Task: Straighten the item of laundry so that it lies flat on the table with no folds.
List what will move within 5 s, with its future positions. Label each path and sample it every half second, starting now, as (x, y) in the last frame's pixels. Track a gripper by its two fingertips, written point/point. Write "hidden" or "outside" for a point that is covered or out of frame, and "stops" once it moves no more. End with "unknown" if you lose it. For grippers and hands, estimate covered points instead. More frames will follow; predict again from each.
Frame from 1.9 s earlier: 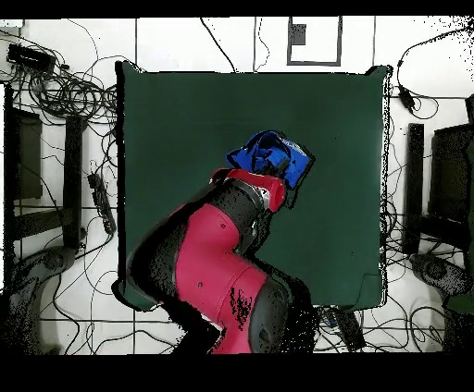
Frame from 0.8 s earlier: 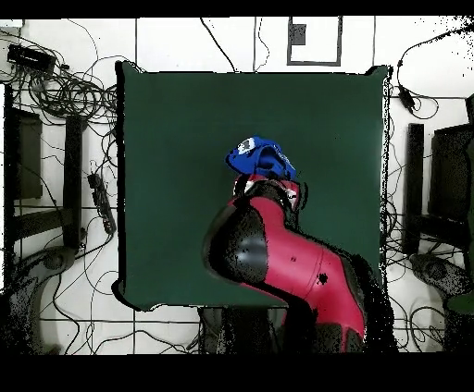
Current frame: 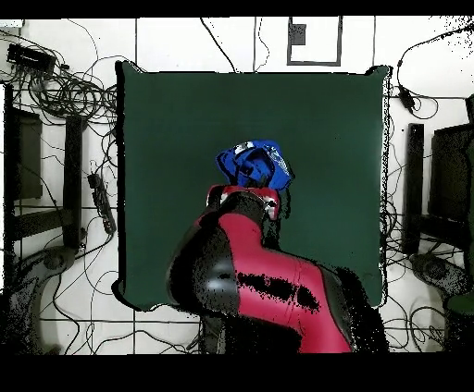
blue printed T-shirt: (255, 166) (263, 195) (321, 203) (352, 221) (375, 203) (398, 216) (350, 210) (311, 208) (288, 214) (272, 227) (271, 229)
gripper: (260, 174)/(260, 174) (277, 199)/(277, 199) (332, 218)/(332, 218) (387, 236)/(387, 236) (417, 224)/(417, 224) (438, 228)/(438, 228) (374, 221)/(374, 221) (305, 214)/(305, 214) (266, 236)/(266, 236) (241, 260)/(241, 260) (239, 268)/(239, 268)

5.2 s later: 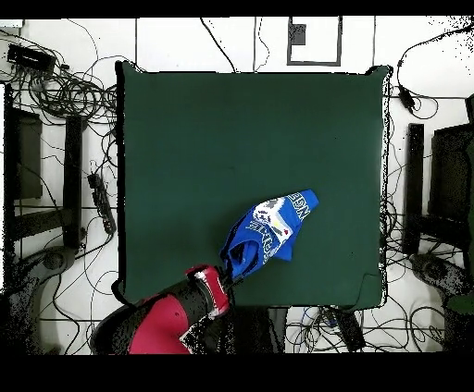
blue printed T-shirt: (270, 230) (270, 231) (270, 232) (269, 232) (267, 236) (261, 240) stops
gripper: (241, 270)/(241, 270) (247, 275)/(247, 275) (247, 269)/(253, 285) (245, 270)/(252, 286) (238, 301)/(241, 319) (232, 316)/(232, 335) (233, 308)/(235, 326) (251, 291)/(255, 309) (263, 270)/(269, 286) (269, 267)/(277, 280) (266, 270)/(275, 282)

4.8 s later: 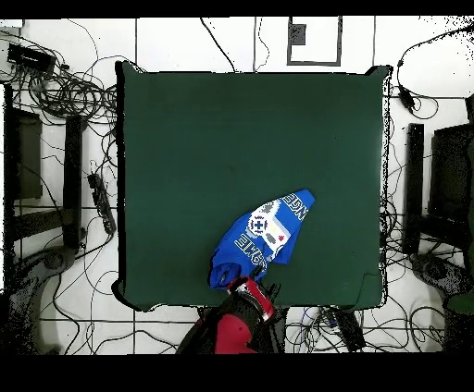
gripper: (266, 268)/(275, 280) (262, 271)/(271, 283) (256, 272)/(265, 284) (251, 275)/(260, 287) (248, 275)/(257, 287) (248, 274)/(258, 286) (251, 269)/(261, 280) (249, 273)/(259, 282) (248, 280)/(259, 289) (248, 287)/(258, 295) (247, 288)/(257, 297)

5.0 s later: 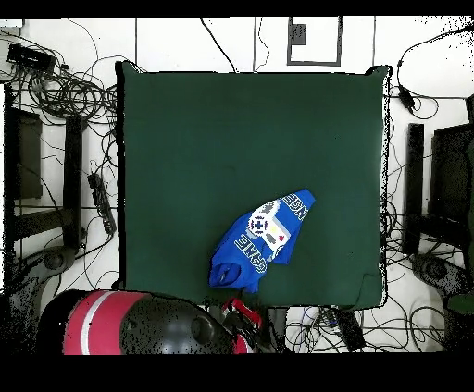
gripper: (247, 288)/(257, 297) (245, 280)/(256, 288) (247, 275)/(258, 282) (246, 271)/(257, 278) (248, 275)/(259, 283) (248, 277)/(258, 285) (245, 280)/(256, 288) (253, 286)/(264, 296) (264, 281)/(275, 291) (262, 274)/(272, 282) (263, 263)/(273, 271)

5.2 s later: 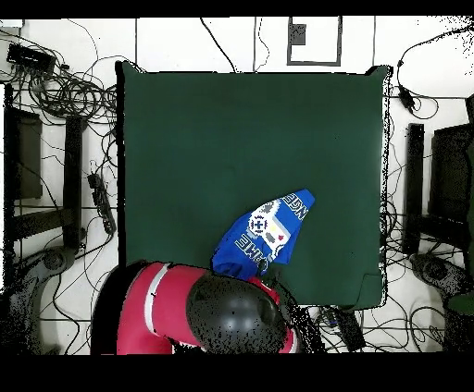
gripper: (265, 263)/(275, 270) (271, 254)/(282, 261) (272, 248)/(283, 254) (278, 248)/(288, 254) (278, 245)/(289, 251) (278, 245)/(288, 250) (278, 245)/(288, 250) (278, 245)/(288, 250) (278, 245)/(289, 250) (281, 246)/(292, 251) (282, 248)/(293, 254)

